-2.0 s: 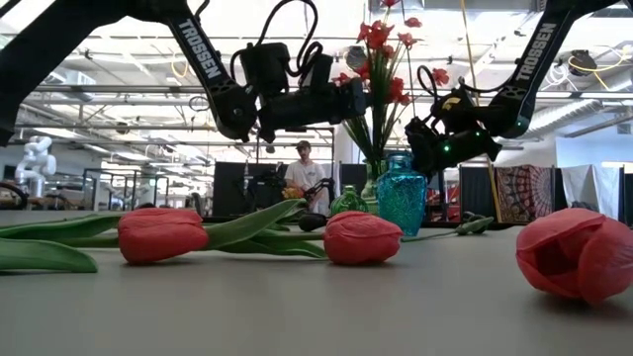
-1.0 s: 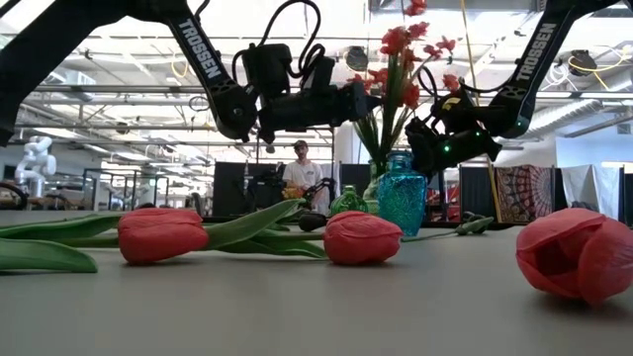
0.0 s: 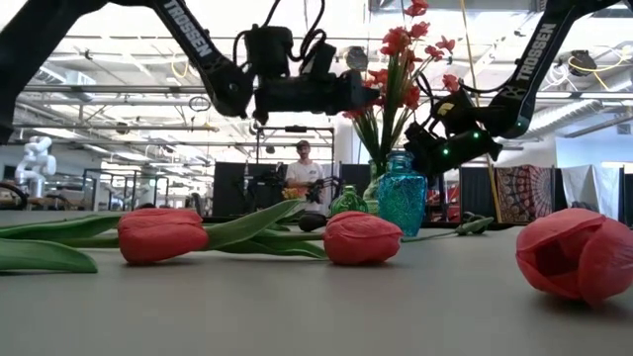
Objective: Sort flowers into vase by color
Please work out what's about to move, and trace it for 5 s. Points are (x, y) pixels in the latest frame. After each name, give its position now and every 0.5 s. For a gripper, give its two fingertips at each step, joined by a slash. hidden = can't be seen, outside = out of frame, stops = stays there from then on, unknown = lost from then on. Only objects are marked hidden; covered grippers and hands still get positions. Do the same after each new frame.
robot's left gripper: (372, 93)/(378, 92) (363, 83)/(367, 83) (315, 94)/(319, 95) (253, 98)/(254, 100) (209, 108)/(210, 110) (173, 118)/(176, 118) (164, 124)/(168, 118) (105, 138)/(111, 132) (92, 163)/(100, 159) (82, 198)/(88, 199) (87, 212)/(94, 215)
robot's right gripper: (383, 184)/(383, 184) (393, 184)/(393, 184) (415, 156)/(415, 156) (439, 133)/(439, 133) (441, 120)/(441, 120) stops

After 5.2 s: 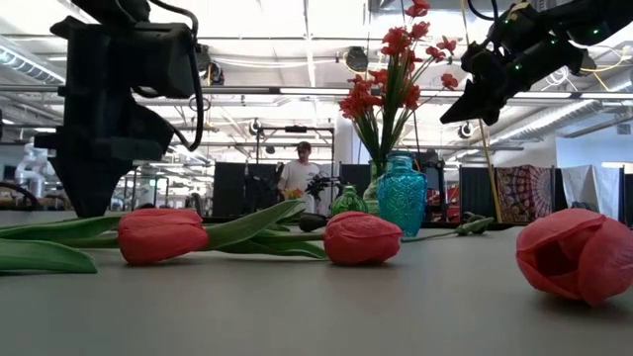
black tulip: (111, 223) (111, 223) (111, 221) (147, 197) (208, 160) (269, 124) (303, 77) (337, 30) (356, 11) (364, 10) (371, 8)
robot's left gripper: (87, 216)/(95, 220) (85, 222)/(93, 226) (90, 223)/(91, 223) (94, 222)/(94, 223) (152, 201)/(152, 201) (269, 129)/(269, 128) (336, 51)/(336, 51) outside outside outside outside
robot's right gripper: (441, 121)/(441, 121) (441, 121)/(441, 121) (441, 121)/(441, 121) (441, 121)/(441, 121) (441, 121)/(441, 121) (441, 121)/(441, 121) (447, 116)/(447, 116) (477, 74)/(477, 74) (490, 29)/(490, 29) outside outside

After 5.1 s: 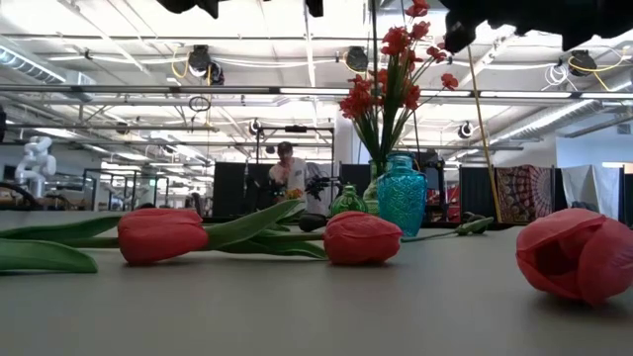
black tulip: (373, 8) (373, 8) (377, 4) (392, 4) (397, 5) (396, 5) (395, 5) (397, 4) (407, 3) (426, 2) (477, 8)
robot's left gripper: outside outside outside outside outside outside outside outside outside (380, 16)/(383, 10) (342, 38)/(345, 35)

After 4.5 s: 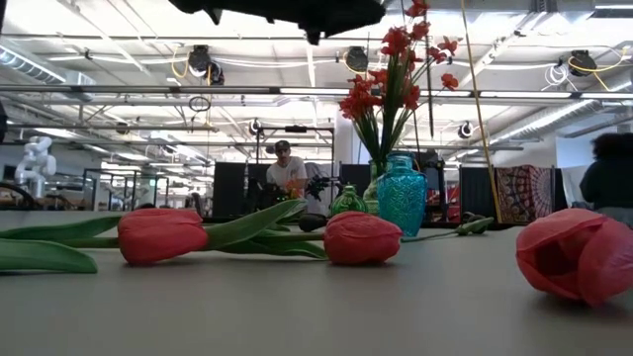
black tulip: (426, 2) (477, 8) (504, 30) (505, 42) (502, 45) (498, 33) (481, 23) (467, 14) (456, 27) (445, 42) (439, 57)
robot's left gripper: (380, 16)/(383, 10) (342, 38)/(345, 35) (316, 56)/(319, 55) (281, 69)/(284, 68) (274, 70)/(277, 68) stops
robot's right gripper: outside outside (497, 40)/(497, 40) (497, 60)/(497, 60) (493, 50)/(493, 50) (486, 43)/(486, 43) (473, 18)/(473, 18) (455, 19)/(455, 19) (444, 34)/(444, 34) (436, 45)/(437, 47) (432, 40)/(436, 48)

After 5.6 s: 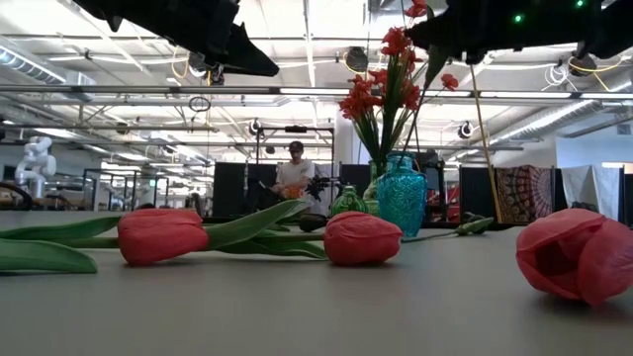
robot's left gripper: (275, 72)/(277, 70) (274, 73)/(277, 71) (274, 73)/(277, 71) (272, 77)/(275, 75) (272, 77)/(275, 74) (271, 80)/(274, 77) (267, 88)/(269, 86) (269, 86)/(270, 84) (264, 95)/(265, 93) (264, 92)/(264, 91) (266, 103)/(265, 103)
robot's right gripper: (406, 35)/(413, 43) (404, 61)/(417, 63) (405, 48)/(418, 53) (417, 50)/(428, 56) (437, 67)/(443, 73) (451, 103)/(458, 109) (461, 118)/(475, 135) (476, 152)/(496, 168) (476, 172)/(501, 188) (465, 194)/(491, 210) (462, 203)/(486, 218)

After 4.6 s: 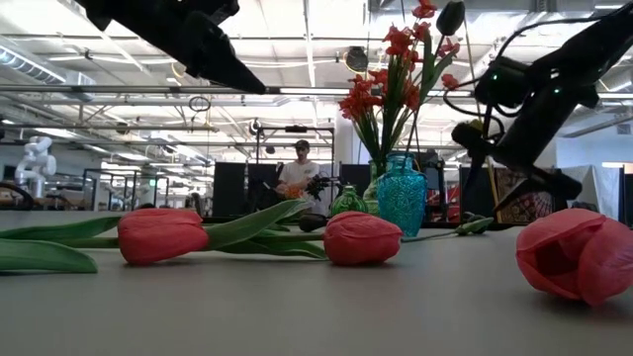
black tulip: (462, 228) (462, 228) (462, 228) (459, 228) (459, 221) (479, 192) (510, 153) (534, 126) (551, 97) (546, 47) (520, 20)
robot's left gripper: (264, 90)/(263, 89) (267, 109)/(265, 109) (269, 109)/(267, 109) (268, 106)/(266, 106) (268, 104)/(265, 104) (272, 98)/(270, 97) (287, 70)/(287, 66) (297, 44)/(298, 39) (298, 34)/(301, 28) stops
robot's right gripper: (464, 197)/(490, 213) (463, 208)/(488, 223) (449, 219)/(472, 235) (448, 224)/(464, 235) (457, 227)/(458, 228) (477, 193)/(477, 193) (498, 140)/(498, 140) (514, 113)/(514, 113) (527, 77)/(527, 77) outside outside

